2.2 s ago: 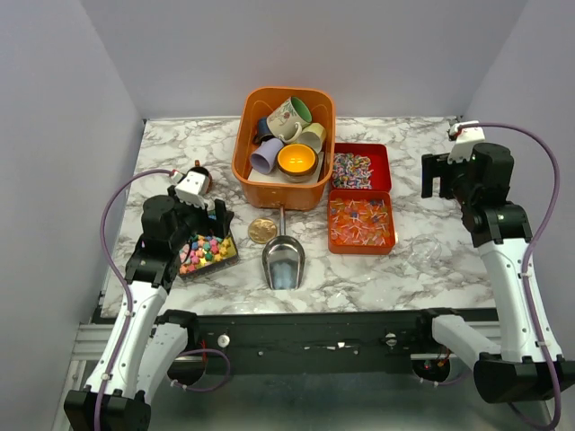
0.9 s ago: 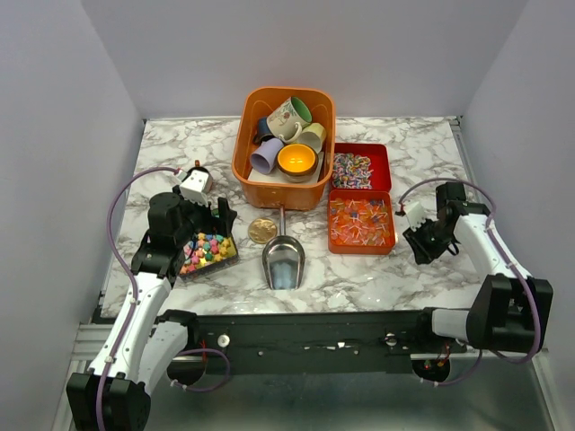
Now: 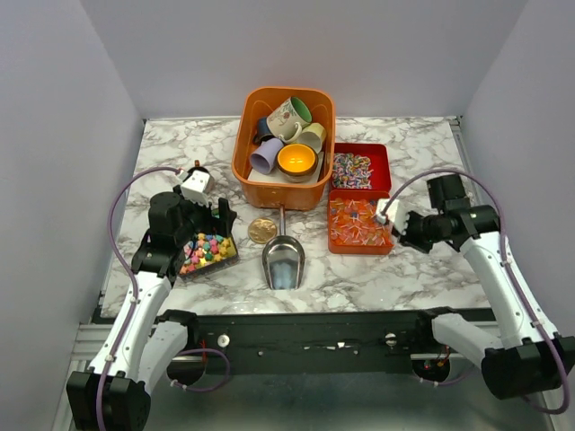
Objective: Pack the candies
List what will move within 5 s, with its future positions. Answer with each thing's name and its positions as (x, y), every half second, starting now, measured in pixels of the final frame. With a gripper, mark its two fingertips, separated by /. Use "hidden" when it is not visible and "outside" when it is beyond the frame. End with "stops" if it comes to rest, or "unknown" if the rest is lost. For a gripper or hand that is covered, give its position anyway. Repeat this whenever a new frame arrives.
clear glass jar: (406, 239) (355, 276) (341, 286) stops
metal scoop: (283, 258) (283, 258) (283, 258) (283, 258) (283, 258) (283, 258) (283, 258) (282, 259) (287, 249) (336, 247) (393, 272)
robot's left gripper: (209, 204)/(236, 213) (207, 207)/(234, 217) (206, 210)/(233, 220) (213, 215)/(239, 223) (230, 214)/(253, 221) (241, 222)/(262, 226) (255, 231)/(271, 236) (265, 247)/(271, 249) (268, 241)/(268, 241) (344, 210)/(344, 210) (403, 254)/(403, 254)
robot's right gripper: (401, 242)/(401, 242) (351, 288)/(351, 288) (349, 296)/(349, 296) (354, 300)/(342, 283) (339, 250)/(337, 227) (344, 216)/(351, 193) (346, 215)/(354, 193) (347, 216)/(355, 194) (362, 205)/(373, 185) (451, 157)/(485, 155) (489, 154)/(528, 160)

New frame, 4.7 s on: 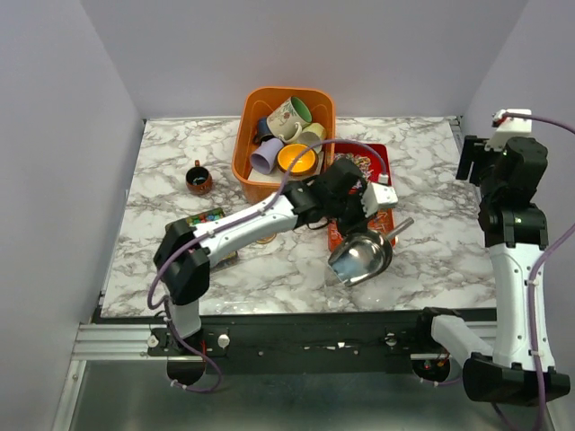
metal scoop: (365, 255) (404, 275) (430, 281) stops
robot's left gripper: (366, 232)/(366, 232) (428, 259)/(428, 259) (432, 260)/(432, 260) (423, 247)/(427, 262) (308, 188)/(328, 210) (242, 227)/(268, 236) (253, 220)/(278, 227) (251, 221)/(276, 226) (251, 227)/(276, 230) (253, 227)/(278, 229) (244, 238)/(270, 239)
robot's right gripper: (470, 156)/(505, 158) (489, 157)/(528, 162) (480, 160)/(518, 164) (468, 159)/(505, 161) (449, 157)/(483, 156) (432, 154)/(466, 151) (431, 154)/(466, 150) (431, 155)/(465, 151) (430, 158)/(464, 154) (429, 159)/(464, 155) (427, 163)/(461, 160)

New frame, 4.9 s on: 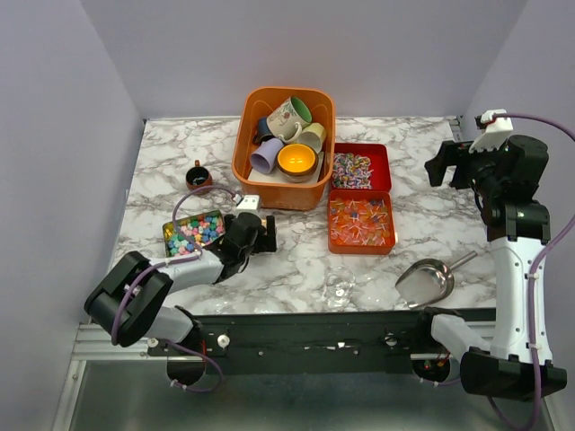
gold jar lid: (262, 230) (263, 230) (267, 230) (271, 231) (272, 232) (272, 232) (272, 232) (272, 232) (272, 232) (275, 230) (279, 228)
robot's left gripper: (247, 234)/(273, 235) (247, 235)/(272, 236) (253, 231)/(274, 231) (258, 241)/(272, 241) (266, 249)/(266, 249) (274, 240)/(274, 240) (271, 255)/(271, 255) (257, 251)/(282, 254) (259, 239)/(284, 242) (265, 241)/(279, 242) (256, 250)/(281, 256)
robot's right gripper: (428, 163)/(461, 159) (425, 164)/(458, 161) (424, 166)/(457, 163) (423, 169)/(456, 165) (421, 177)/(454, 172) (421, 180)/(453, 175) (419, 180)/(450, 175) (416, 180)/(446, 176) (414, 184)/(444, 180) stops

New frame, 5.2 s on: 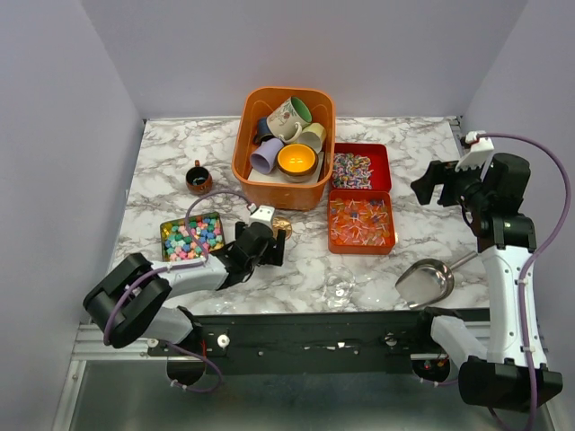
gold jar lid: (279, 228) (279, 228) hidden (278, 265) (284, 286) (284, 295) stops
square tin of star candies: (194, 245) (194, 245) (194, 245) (194, 245) (194, 245) (194, 245) (194, 246) (195, 247) (205, 244) (229, 241) (261, 239)
robot's left gripper: (255, 244)/(281, 249) (263, 237)/(288, 244) (269, 228)/(291, 232) (266, 267)/(287, 274) (272, 288)/(293, 297) (276, 274)/(300, 289) (224, 201)/(253, 209) (206, 231)/(210, 231) (225, 238)/(225, 238) (257, 244)/(257, 244) (290, 238)/(290, 238)
robot's right gripper: (413, 183)/(443, 179) (412, 185)/(442, 181) (412, 184)/(441, 180) (410, 184)/(439, 180) (407, 191)/(436, 187) (411, 185)/(440, 180) (406, 176)/(433, 170) (407, 166)/(434, 160) (406, 168)/(433, 162) (407, 171)/(435, 165) (407, 179)/(435, 172)

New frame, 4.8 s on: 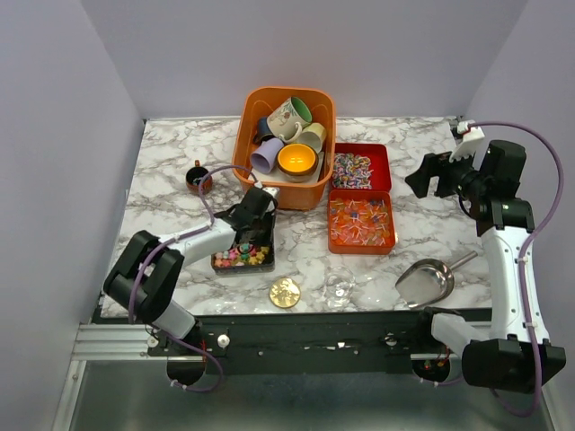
metal scoop: (429, 281) (429, 281) (429, 281) (429, 281) (429, 281) (432, 273) (435, 236) (398, 195) (378, 185) (367, 186) (354, 188)
square tin of star candies: (244, 241) (286, 236) (296, 235) stops
robot's left gripper: (272, 240)/(272, 240) (311, 230)/(311, 230) (317, 210)/(317, 210) (307, 213)/(321, 231) (297, 227)/(310, 245) (292, 225)/(306, 241) (298, 208)/(313, 225) (314, 192)/(327, 203) (321, 187)/(332, 197) (330, 185)/(341, 192) (337, 192)/(337, 192)
robot's right gripper: (407, 177)/(435, 171) (407, 185)/(435, 178) (406, 190)/(434, 183) (427, 224)/(448, 211) (431, 268)/(437, 246) (436, 262)/(437, 257) (444, 220)/(444, 220) (401, 180)/(401, 180) (392, 171)/(392, 171) (378, 171)/(378, 171) (369, 173)/(369, 173)

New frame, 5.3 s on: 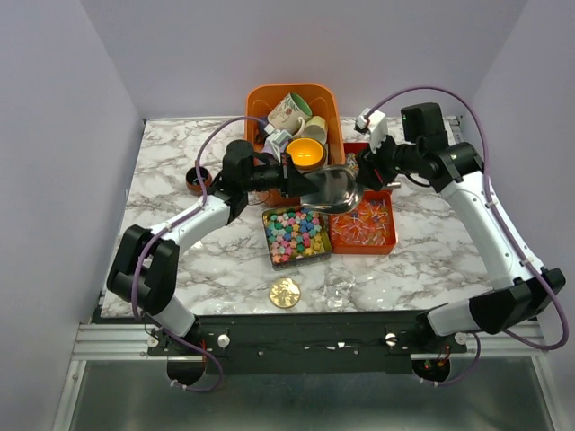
metal scoop: (338, 189) (324, 201) (319, 206) (318, 205) (317, 202) (348, 162) (378, 134) (390, 135) (392, 145) (388, 153) (386, 157)
robot's left gripper: (319, 188)/(319, 188) (306, 206)/(306, 206) (301, 203)/(301, 203) (301, 203)/(301, 203) (301, 202)/(301, 202) (275, 180)/(280, 180) (275, 184)/(280, 184) (273, 187)/(279, 188) (270, 197)/(276, 198) (267, 199)/(273, 201) (261, 203)/(268, 203)
robot's right gripper: (356, 180)/(367, 165) (356, 204)/(361, 174) (355, 217)/(353, 196) (347, 214)/(345, 200) (345, 207)/(345, 199) (374, 161)/(376, 153) (402, 142)/(405, 135) (411, 140)/(412, 133) (407, 142)/(406, 136) (402, 149)/(400, 143) (398, 146)/(396, 141)

